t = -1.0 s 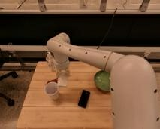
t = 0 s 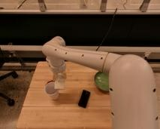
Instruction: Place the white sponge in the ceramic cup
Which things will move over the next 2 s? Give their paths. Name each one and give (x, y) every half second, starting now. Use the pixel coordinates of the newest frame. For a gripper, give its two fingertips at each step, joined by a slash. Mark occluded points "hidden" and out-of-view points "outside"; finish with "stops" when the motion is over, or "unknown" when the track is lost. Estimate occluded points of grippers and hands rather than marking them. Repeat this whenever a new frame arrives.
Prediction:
white sponge: (60, 84) (52, 86) (49, 87) stops
robot's right gripper: (61, 81)/(60, 81) (54, 82)/(53, 83) (50, 84)/(49, 84) (54, 82)/(43, 86) (58, 80)/(39, 86)

